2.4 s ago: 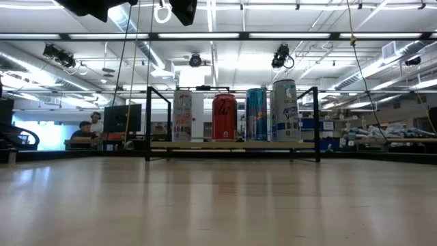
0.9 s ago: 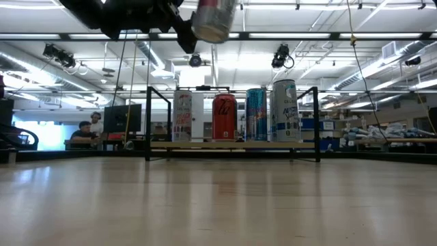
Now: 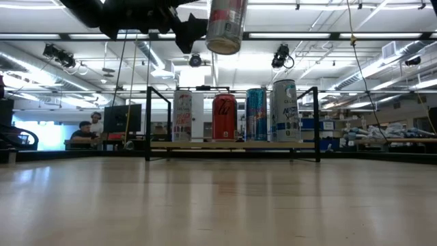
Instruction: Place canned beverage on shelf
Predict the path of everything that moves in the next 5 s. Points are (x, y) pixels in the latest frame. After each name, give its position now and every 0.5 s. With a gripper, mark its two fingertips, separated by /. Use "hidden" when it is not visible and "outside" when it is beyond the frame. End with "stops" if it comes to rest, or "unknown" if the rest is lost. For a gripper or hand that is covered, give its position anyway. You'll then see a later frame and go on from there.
white Celsius Peach Vibe can: (227, 14) (205, 18) (189, 50) (188, 86) (188, 105) (190, 109) (188, 110) (182, 110) stops
robot's left gripper: (221, 21)/outside (191, 18)/outside (176, 23)/outside (168, 35)/(162, 11) (168, 35)/(163, 11) (168, 35)/(163, 11) (168, 35)/(163, 11) (167, 36)/(162, 13) (167, 36)/(162, 12) (146, 14)/outside outside
robot's right gripper: outside outside (197, 23)/(193, 33) (190, 70)/(190, 76) (187, 81)/(188, 87) (189, 85)/(191, 90) (179, 87)/(181, 93) (177, 85)/(180, 91) (175, 82)/(179, 89) (185, 24)/(185, 41) outside

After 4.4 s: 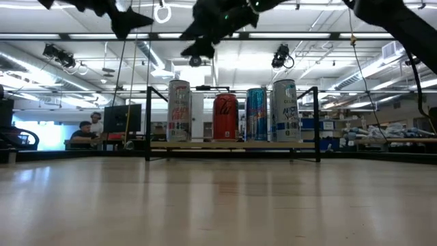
robot's left gripper: (154, 23)/outside outside outside (79, 8)/outside (63, 20)/outside (62, 30)/outside (67, 35)/outside (92, 55)/(47, 34) (99, 61)/(61, 43) (99, 61)/(62, 43) (101, 49)/(64, 29)
robot's right gripper: (180, 41)/(181, 56) outside outside outside (332, 18)/(319, 39) (331, 47)/(321, 62) (336, 67)/(325, 79) (336, 91)/(329, 99) (336, 96)/(329, 103) (341, 98)/(330, 106) (341, 98)/(330, 106)

